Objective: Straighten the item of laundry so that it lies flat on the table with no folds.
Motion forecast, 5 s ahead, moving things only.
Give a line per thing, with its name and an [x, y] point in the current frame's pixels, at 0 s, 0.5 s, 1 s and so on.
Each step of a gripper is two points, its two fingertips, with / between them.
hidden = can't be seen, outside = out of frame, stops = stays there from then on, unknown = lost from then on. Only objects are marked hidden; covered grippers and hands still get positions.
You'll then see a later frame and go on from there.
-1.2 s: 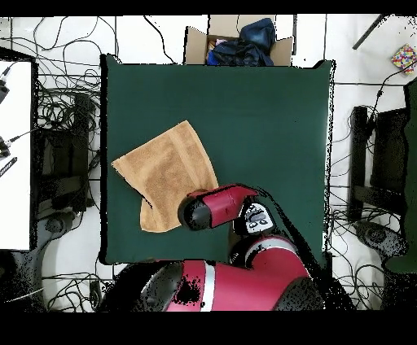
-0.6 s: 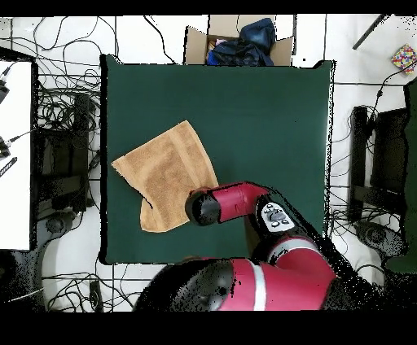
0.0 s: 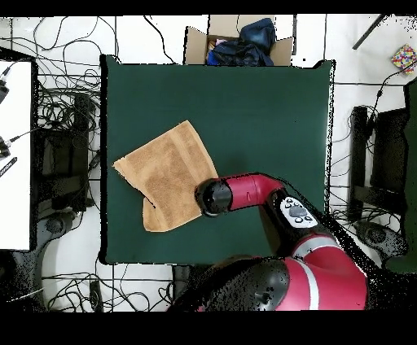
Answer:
tan towel: [170, 177] [171, 177] [175, 176] [181, 175] [188, 173] [194, 171] [200, 168] [205, 165] [209, 162] stops
gripper: [208, 194]/[208, 194] [209, 194]/[209, 194] [212, 191]/[212, 191] [222, 184]/[222, 184] [231, 174]/[231, 174] [236, 169]/[236, 169] [241, 162]/[241, 162] [245, 153]/[245, 153] [246, 149]/[246, 149] [246, 148]/[247, 147] [241, 148]/[251, 144]

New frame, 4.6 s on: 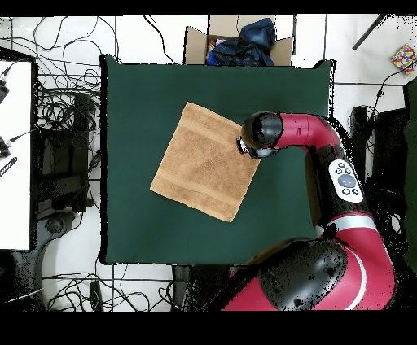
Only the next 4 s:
gripper: [246, 148]/[247, 147] [241, 148]/[251, 144] [242, 147]/[252, 143] [240, 147]/[250, 142] [224, 160]/[235, 154] [197, 181]/[208, 175] [185, 209]/[198, 204] [192, 225]/[205, 221] [184, 232]/[197, 228]

